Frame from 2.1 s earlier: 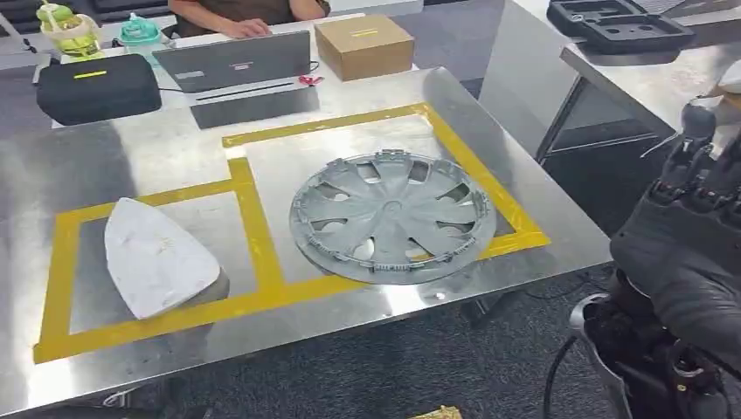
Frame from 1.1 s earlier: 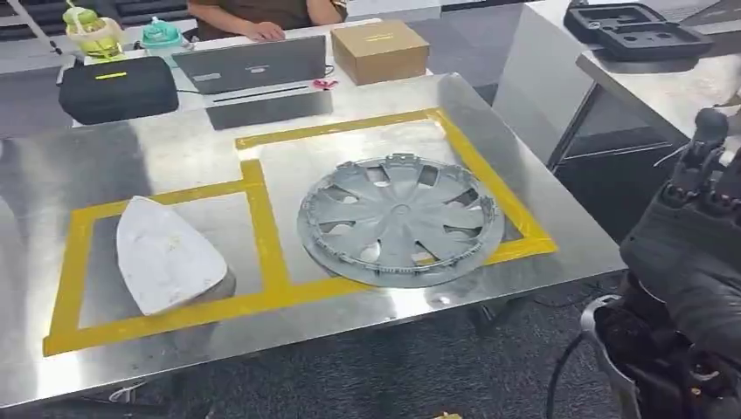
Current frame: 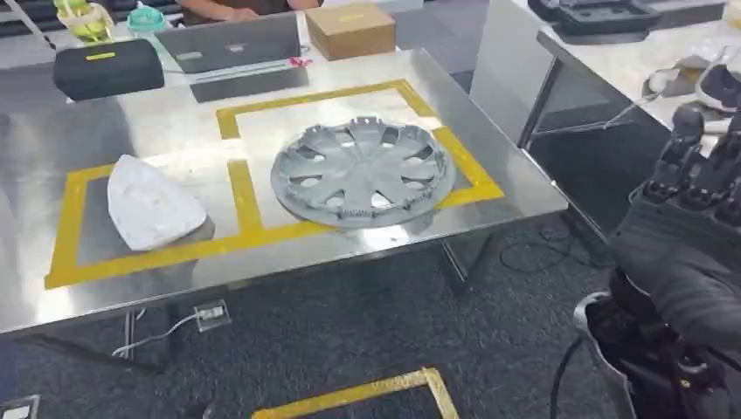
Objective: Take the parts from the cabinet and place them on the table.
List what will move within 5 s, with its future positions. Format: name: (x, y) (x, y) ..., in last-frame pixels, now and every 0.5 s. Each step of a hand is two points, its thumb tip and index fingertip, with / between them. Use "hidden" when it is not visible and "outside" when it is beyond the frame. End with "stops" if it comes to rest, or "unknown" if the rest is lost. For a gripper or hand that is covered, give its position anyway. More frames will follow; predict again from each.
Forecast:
right robot hand: (739, 326)/(689, 112) (739, 322)/(661, 106) (739, 324)/(674, 108) (739, 329)/(696, 112) (739, 333)/(705, 115) (739, 331)/(707, 115) (739, 333)/(710, 116) (739, 334)/(713, 118) (739, 337)/(717, 122) (739, 339)/(728, 123) (739, 323)/(737, 141)

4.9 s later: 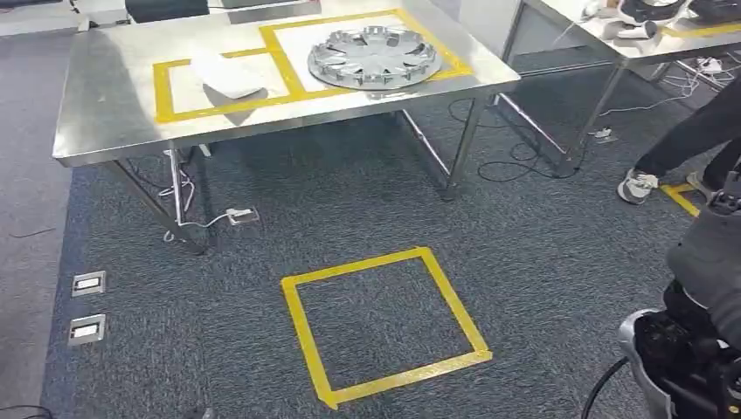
right robot hand: (739, 330)/(739, 141) (739, 305)/(729, 140) (739, 288)/(716, 153) (702, 267)/(659, 202) (651, 302)/(618, 270) (599, 358)/(590, 339) (578, 395)/(580, 378) (576, 399)/(578, 381) stops

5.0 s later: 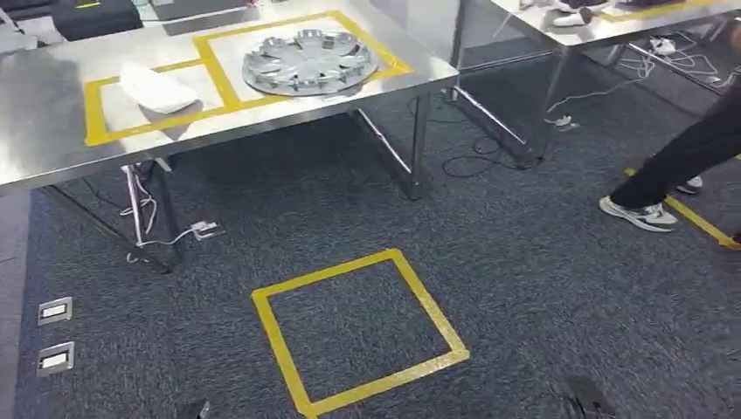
right robot hand: (572, 397)/(575, 378) (566, 398)/(570, 380) (566, 396)/(571, 377) (573, 400)/(579, 380) (580, 404)/(587, 384) (580, 404)/(588, 383) (581, 408)/(589, 387) (573, 400)/(581, 380) (579, 405)/(588, 384) (581, 404)/(590, 382) (588, 405)/(596, 383)

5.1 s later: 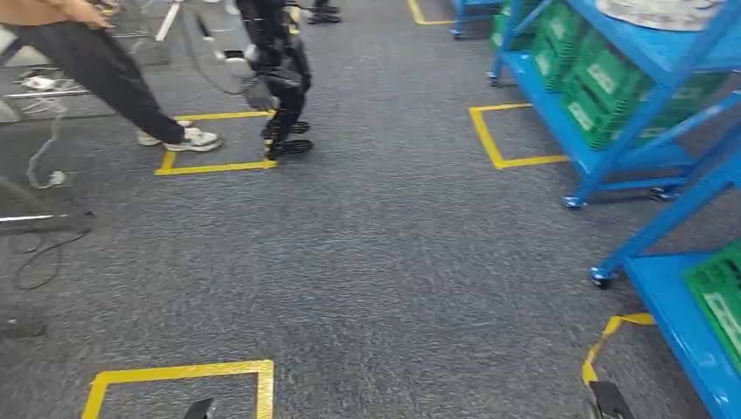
right robot hand: (589, 405)/(597, 383) (587, 407)/(595, 385) (586, 404)/(594, 382) (583, 398)/(592, 376) (584, 397)/(593, 373) (586, 396)/(595, 372) (592, 398)/(600, 376) (601, 404)/(609, 382) (607, 407)/(616, 385) (595, 398)/(604, 376) (605, 404)/(614, 382)

